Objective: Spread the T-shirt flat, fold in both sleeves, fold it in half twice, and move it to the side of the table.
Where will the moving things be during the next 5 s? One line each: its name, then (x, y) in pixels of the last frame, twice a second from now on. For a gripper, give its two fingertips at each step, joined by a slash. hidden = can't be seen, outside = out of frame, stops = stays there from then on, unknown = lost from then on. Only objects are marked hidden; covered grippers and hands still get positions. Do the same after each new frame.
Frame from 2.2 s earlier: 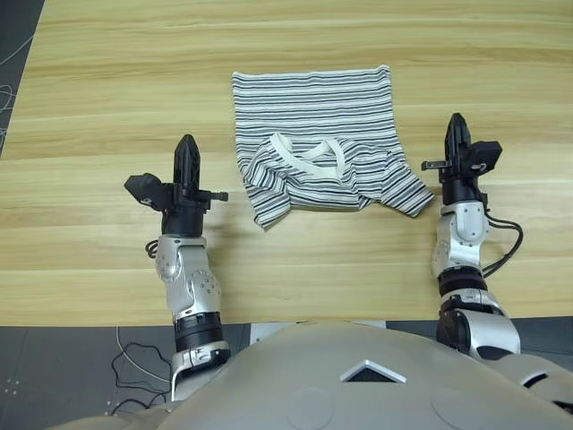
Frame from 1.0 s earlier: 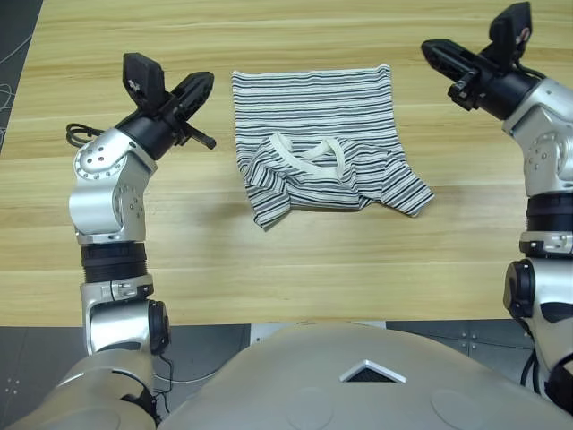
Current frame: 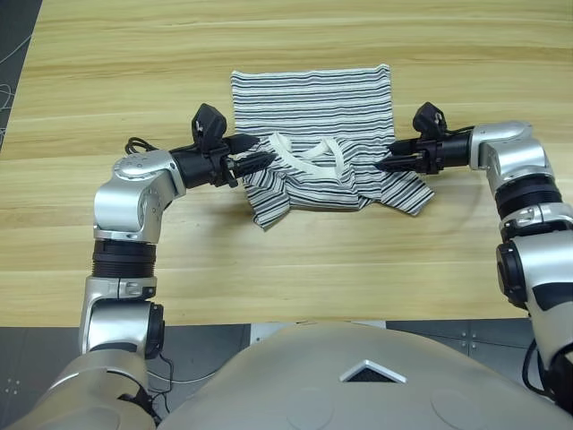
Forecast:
black-and-white striped T-shirt: (321, 143) (321, 143) (321, 143) (321, 142) (321, 142) (321, 144) (322, 157) (324, 174) stops
left gripper: (260, 140)/(276, 156) (258, 147)/(273, 161) (257, 155)/(271, 167) (257, 158)/(272, 171) (260, 161)/(272, 171) (283, 194)/(289, 197) (285, 223)/(286, 231) (281, 249)/(278, 265) (298, 246)/(295, 268) (331, 190)/(334, 210) (338, 192)/(342, 212)
right gripper: (387, 147)/(374, 165) (385, 146)/(373, 163) (384, 145)/(373, 161) (378, 140)/(368, 156) (372, 146)/(365, 159) (374, 161)/(370, 169) (385, 198)/(387, 210) (398, 240)/(407, 258) (384, 151)/(387, 173) (363, 120)/(354, 141) (358, 117)/(347, 136)

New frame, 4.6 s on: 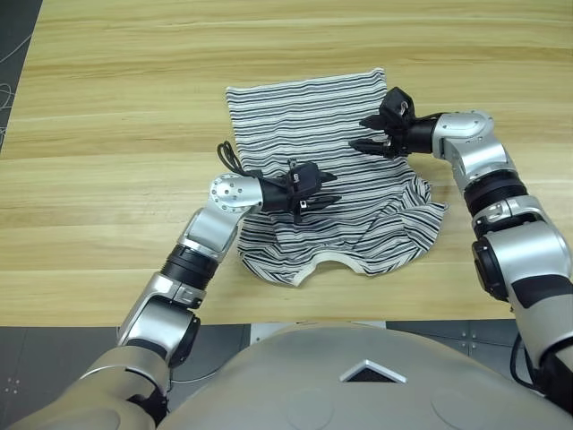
black-and-white striped T-shirt: (324, 178) (324, 173) (323, 169) (321, 179) (321, 172) (321, 170) (321, 169) (318, 172) (311, 182) (307, 199) (310, 192)
left gripper: (338, 177)/(342, 197) (339, 196)/(342, 216) (341, 215)/(342, 234) (327, 247)/(325, 267) (321, 236)/(316, 258) (288, 192)/(289, 214) (268, 188)/(273, 207) (251, 202)/(255, 221) (228, 224)/(234, 243) (225, 260)/(231, 279) (222, 218)/(230, 238)
right gripper: (359, 123)/(348, 143) (358, 115)/(346, 134) (358, 109)/(345, 126) (360, 105)/(348, 121) (363, 102)/(351, 119) (381, 39)/(366, 56) (395, 73)/(385, 95) (397, 132)/(392, 157) (396, 142)/(391, 167) (395, 166)/(393, 189) (399, 151)/(393, 176)

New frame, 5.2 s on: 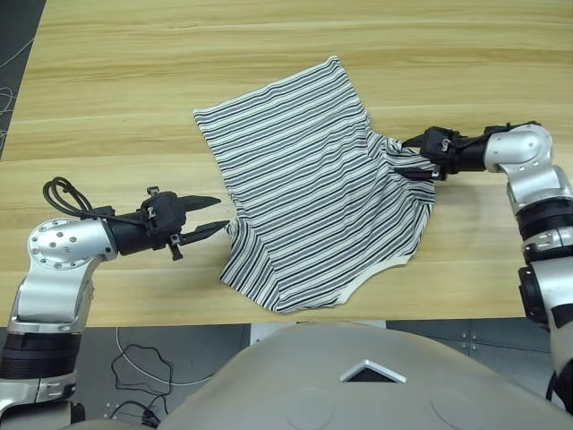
black-and-white striped T-shirt: (312, 189) (306, 185) (306, 185) (306, 185) (309, 183) (308, 180) (299, 171) (300, 173) (314, 185) (317, 207) (318, 206)
left gripper: (221, 201)/(230, 221) (238, 178)/(247, 198) (257, 161)/(267, 182) (256, 163)/(266, 183) (266, 144)/(275, 162) (289, 102)/(302, 113) (265, 94)/(277, 103) (284, 33)/(301, 43) (274, 0)/(294, 0) (277, 3)/(296, 9) (275, 12)/(293, 22)
right gripper: (400, 145)/(393, 170) (389, 130)/(379, 155) (399, 134)/(397, 159) (397, 164)/(391, 187) (401, 171)/(393, 193) (407, 172)/(400, 194) (413, 173)/(408, 195) (415, 176)/(410, 198) (432, 222)/(426, 249) (405, 233)/(402, 262) (410, 145)/(401, 173)

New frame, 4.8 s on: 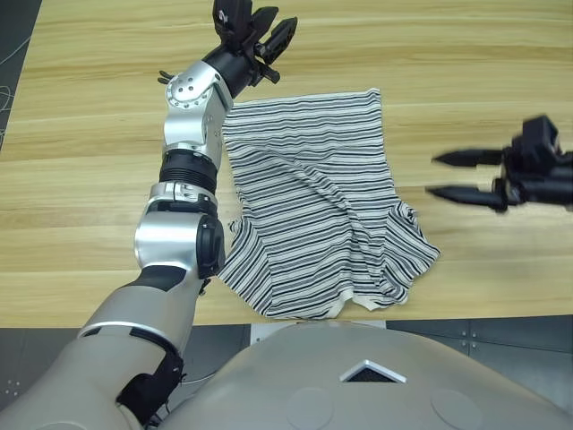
black-and-white striped T-shirt: (317, 207) (318, 205) (336, 185) (373, 164) (383, 161) (385, 161) (387, 161) (387, 161) (368, 161) (336, 162) (323, 163)
left gripper: (278, 8)/(297, 17) (269, 19)/(288, 30) (257, 16)/(276, 28) (255, 21)/(274, 33) (253, 77)/(268, 84) (250, 145)/(260, 146) (255, 187)/(262, 183) (269, 187)/(275, 183) (243, 177)/(246, 174) (210, 168)/(214, 165) (213, 160)/(216, 157)
right gripper: (432, 159)/(424, 189) (379, 126)/(366, 149) (384, 98)/(373, 114) (438, 92)/(427, 106) (467, 61)/(446, 70) (489, 23)/(454, 26) (495, 0)/(452, 0) (481, 0)/(438, 0) (486, 0)/(443, 0) (496, 0)/(453, 0) (497, 0)/(454, 0)

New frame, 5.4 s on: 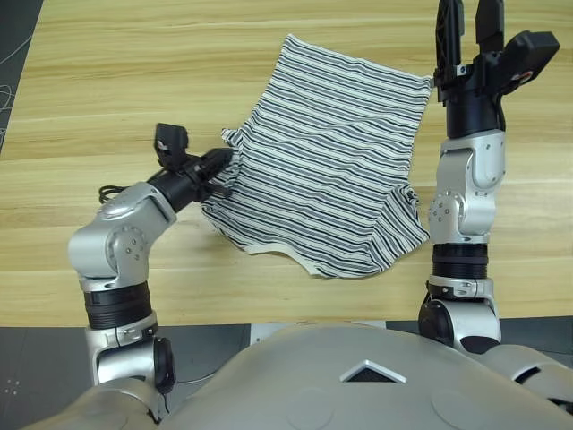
black-and-white striped T-shirt: (324, 163) (329, 163) (330, 163) (330, 163) (330, 163) (330, 163) (330, 163) (354, 165) (373, 165) stops
left gripper: (230, 151)/(234, 150) (246, 173)/(250, 173) (268, 178)/(277, 182) (276, 161)/(285, 163) (268, 149)/(278, 150) (258, 147)/(271, 148) (252, 149)/(265, 150) (247, 143)/(262, 144) stops
right gripper: (492, 0)/(450, 0) (490, 0)/(449, 0) (475, 43)/(444, 44) (461, 165)/(445, 166) (440, 229)/(432, 228) (412, 232)/(406, 228) (412, 225)/(408, 228) (459, 208)/(456, 211) (484, 174)/(481, 178) (456, 184)/(453, 187) (420, 201)/(417, 203)

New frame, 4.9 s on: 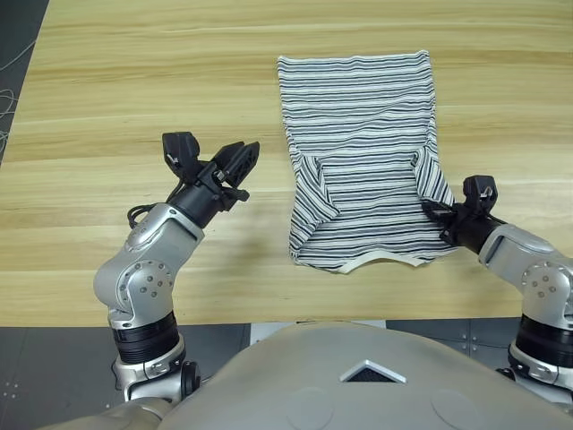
black-and-white striped T-shirt: (369, 165) (369, 161) (369, 161) (369, 161) (368, 161) (367, 161) (367, 161) (366, 162) (366, 164) (363, 168) (358, 180)
left gripper: (244, 142)/(260, 142) (243, 142)/(258, 142) (248, 149)/(265, 155) (277, 203)/(281, 183) (291, 222)/(294, 199) (302, 232)/(307, 212) (313, 234)/(319, 217) (322, 231)/(328, 219) (326, 231)/(331, 228) (326, 236)/(330, 234) (318, 234)/(321, 232)
right gripper: (424, 201)/(421, 203) (407, 201)/(399, 202) (451, 114)/(434, 121) (487, 182)/(495, 147) (478, 210)/(483, 179) (458, 228)/(452, 213) (441, 233)/(431, 224) (428, 228)/(419, 221) (422, 225)/(417, 222) (419, 229)/(416, 227) (407, 234)/(404, 233)

